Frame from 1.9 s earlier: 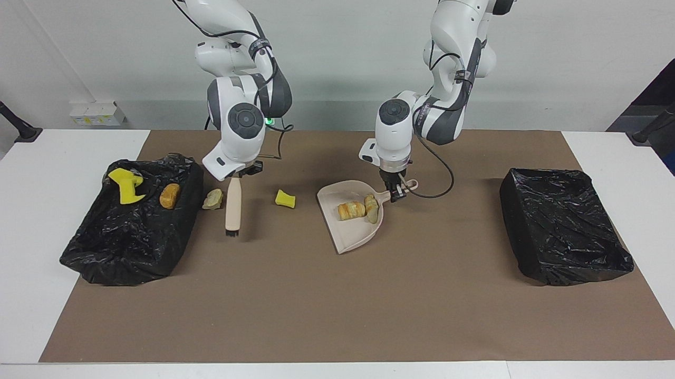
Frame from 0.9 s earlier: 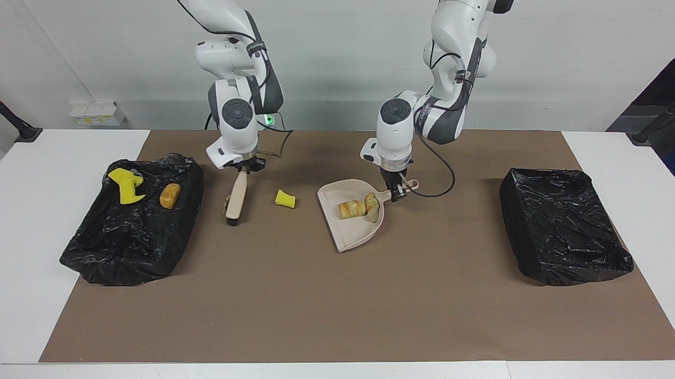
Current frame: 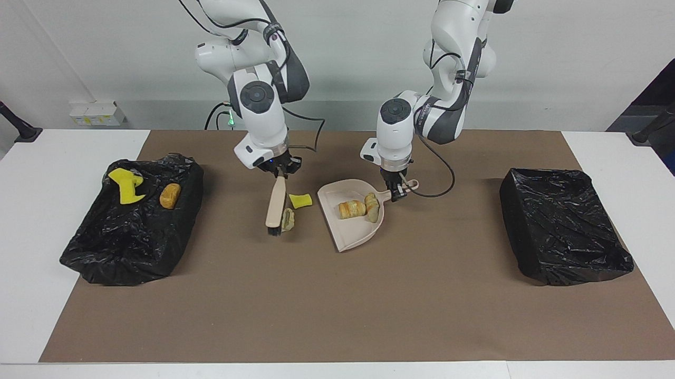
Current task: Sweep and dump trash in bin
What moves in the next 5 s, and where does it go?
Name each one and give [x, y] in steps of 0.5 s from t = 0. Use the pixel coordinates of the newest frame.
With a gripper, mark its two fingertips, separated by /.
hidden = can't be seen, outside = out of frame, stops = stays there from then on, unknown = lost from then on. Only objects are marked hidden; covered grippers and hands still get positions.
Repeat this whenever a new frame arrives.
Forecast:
beige hand brush: [277, 201] [271, 196] [275, 194] [310, 198] [338, 189] [336, 184] [316, 174] [327, 194] [339, 192] [334, 188] [319, 191]
beige dustpan: [354, 213] [362, 207] [368, 203] stops
small yellow sponge piece: [301, 200] [301, 200] [304, 201] [325, 205] [352, 204] [352, 199] [339, 196] stops
orange and cream pastry piece: [287, 219] [287, 219] [293, 220] [320, 222] [351, 222] [353, 222] [353, 222] [353, 222] [361, 223] stops
striped bread roll: [351, 211] [359, 205] [365, 201] stops
pale bread piece: [371, 207] [379, 203] [385, 200] stops
robot's left gripper: [390, 193]/[394, 201] [399, 190]/[402, 197] [404, 186]/[407, 194] stops
robot's right gripper: [279, 177]/[287, 178] [258, 165]/[265, 167] [281, 172]/[288, 173] [311, 178]/[318, 178] [333, 168]/[340, 166] [306, 154]/[312, 151] [287, 169]/[294, 167] [306, 183]/[313, 179] [330, 168]/[336, 164] [330, 162]/[336, 158] [300, 174]/[307, 172]

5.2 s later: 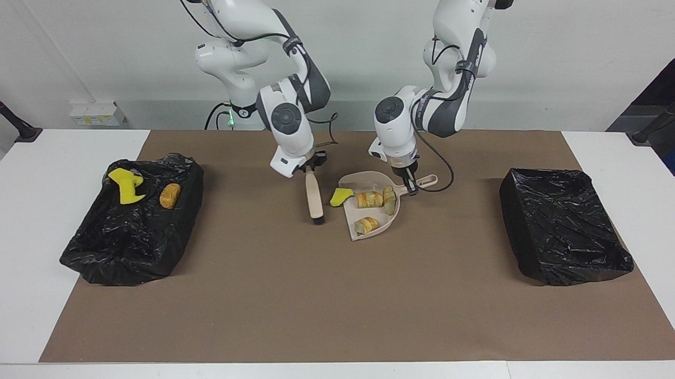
beige hand brush: [313, 193] [345, 184] [326, 191] [318, 187] [317, 181] [329, 171] [344, 160] [350, 156] stops
beige dustpan: [373, 203] [375, 204] [376, 204] [411, 203] [480, 196] [531, 195] [589, 188] [612, 188] [615, 184] [625, 172] [573, 181]
small yellow sponge piece: [341, 196] [361, 187] [356, 187] [388, 187] [453, 177] [498, 177] [553, 173] [571, 174] [563, 178] [558, 182] hidden
orange and cream pastry piece: [367, 225] [369, 226] [369, 226] [402, 228] [467, 224] [527, 224] [593, 217] [609, 218] [593, 224] [578, 232] [575, 234]
striped bread roll: [369, 200] [372, 200] [372, 200] [406, 200] [472, 192] [523, 191] [580, 185] [593, 187] [573, 192] [559, 197] hidden
pale bread piece: [389, 200] [392, 201] [392, 201] [427, 202] [497, 195] [549, 191] [609, 182] [621, 183] [594, 197] [561, 224] [555, 230]
robot's left gripper: [409, 187]/[412, 194] [412, 188]/[415, 196] [412, 188]/[415, 196] [442, 191]/[446, 199] [534, 181]/[539, 189] [615, 161]/[626, 167] [655, 155]/[667, 160] [659, 161]/[669, 169] [670, 148]/outside outside [616, 145]/[626, 152]
robot's right gripper: [305, 171]/[313, 170] [340, 163]/[347, 161] [322, 169]/[329, 168] [312, 166]/[320, 165] [315, 158]/[322, 157] [343, 146]/[350, 146] [342, 146]/[357, 146] [312, 159]/[341, 160] [268, 170]/[299, 173] [214, 173]/[247, 174] [166, 151]/[203, 152]

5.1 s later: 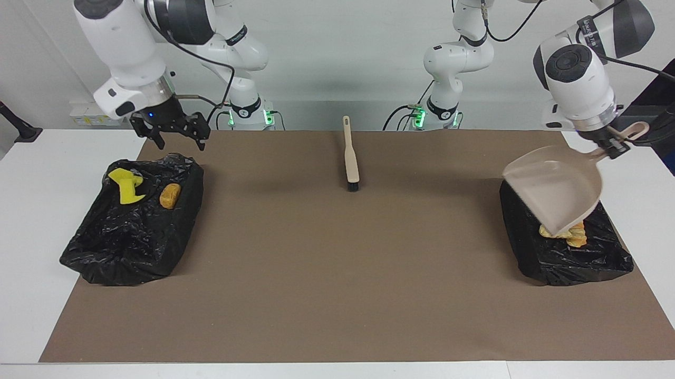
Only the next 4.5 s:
beige dustpan: [559, 184] [486, 204] [449, 219] [385, 258] [373, 262] [366, 264] stops
robot's left gripper: [595, 151]/[605, 158] [485, 172]/[495, 178] [401, 200]/[412, 203] [380, 218]/[391, 218] [361, 224]/[371, 224] [360, 224]/[373, 224] [371, 228]/[403, 229] [470, 194]/[508, 195] [514, 133]/[552, 135] [531, 117]/[572, 119]

